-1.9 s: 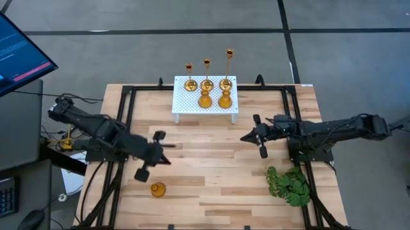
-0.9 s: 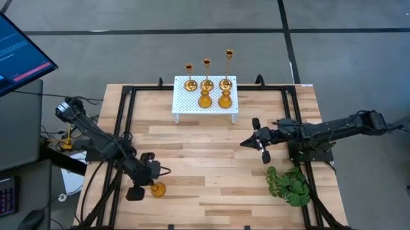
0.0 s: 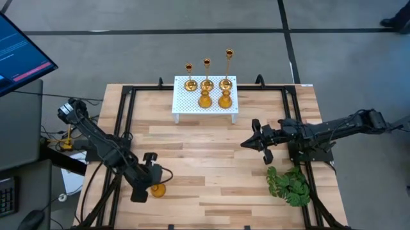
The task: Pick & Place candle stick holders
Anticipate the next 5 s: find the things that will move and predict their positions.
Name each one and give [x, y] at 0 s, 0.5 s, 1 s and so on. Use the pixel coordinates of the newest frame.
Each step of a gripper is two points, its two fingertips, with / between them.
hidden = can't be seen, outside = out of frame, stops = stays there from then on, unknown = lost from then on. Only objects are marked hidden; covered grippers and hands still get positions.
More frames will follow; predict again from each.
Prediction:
amber glass candle holder: [158, 190] [158, 190] [158, 190] [158, 190] [158, 190] [158, 190] [157, 189] [156, 187] [158, 184] [166, 175] [180, 158]
robot's left gripper: [157, 183]/[157, 183] [154, 186]/[154, 186] [155, 186]/[154, 189] [156, 184]/[155, 192] [157, 181]/[156, 186] [156, 182]/[156, 187] [154, 184]/[153, 189] [152, 186]/[151, 188] [153, 184]/[153, 185] [162, 172]/[162, 173] [174, 160]/[174, 161]

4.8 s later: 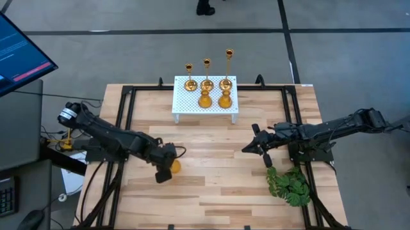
amber glass candle holder: [172, 166] [190, 146] [190, 118] [189, 97] [189, 98] [188, 99] stops
robot's left gripper: [168, 165]/[168, 166] [184, 144]/[184, 145] [182, 105]/[183, 106] [183, 94]/[183, 95] [181, 93]/[181, 94] [182, 94]/[183, 95] [183, 94]/[184, 95] [184, 96]/[185, 97] [185, 93]/[188, 96] [182, 87]/[184, 89] [175, 85]/[175, 86]

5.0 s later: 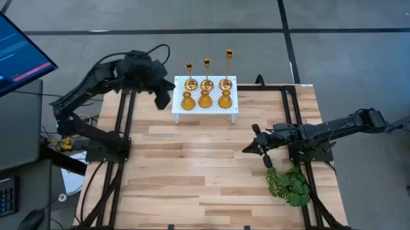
robot's left gripper: [175, 85]/[175, 86] [184, 123]/[184, 123] [185, 138]/[185, 138] [182, 129]/[182, 129] [189, 133]/[189, 133] [188, 123]/[188, 124] [190, 125]/[190, 125] [195, 119]/[195, 119] [194, 113]/[194, 113] [194, 109]/[194, 109] [193, 105]/[193, 105]
robot's right gripper: [243, 152]/[243, 152] [241, 148]/[241, 148] [240, 147]/[240, 147] [239, 132]/[239, 132] [239, 132]/[239, 132] [239, 131]/[239, 131] [239, 127]/[239, 127] [239, 124]/[239, 124] stops

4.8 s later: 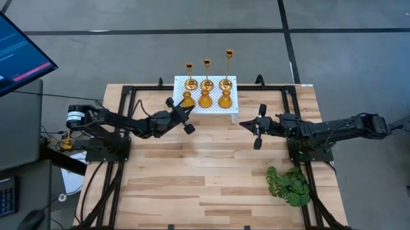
robot's left gripper: [194, 107]/[194, 107] [191, 102]/[191, 102] [195, 104]/[195, 104] [198, 103]/[198, 103] [202, 99]/[202, 99] [201, 97]/[201, 97] [204, 99]/[204, 99] [202, 98]/[202, 98] [202, 94]/[202, 94] [201, 95]/[201, 95] [203, 104]/[203, 104]

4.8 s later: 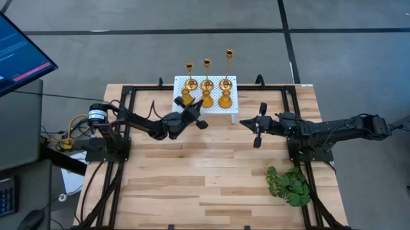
robot's left gripper: [203, 100]/[203, 100] [197, 105]/[197, 105] [195, 111]/[195, 111] [177, 111]/[177, 111] [181, 107]/[181, 107] [179, 101]/[179, 101] [180, 98]/[180, 98] [181, 99]/[182, 99] [184, 99]/[184, 99] [191, 108]/[191, 108] [197, 107]/[197, 107]

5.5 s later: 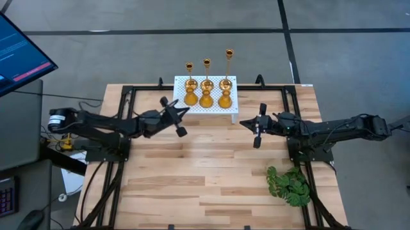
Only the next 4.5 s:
robot's left gripper: [190, 109]/[190, 109] [185, 101]/[185, 101] [185, 99]/[185, 99] [185, 99]/[185, 99] [185, 97]/[185, 98] [183, 91]/[184, 91] [185, 88]/[185, 88] [192, 87]/[192, 87] stops

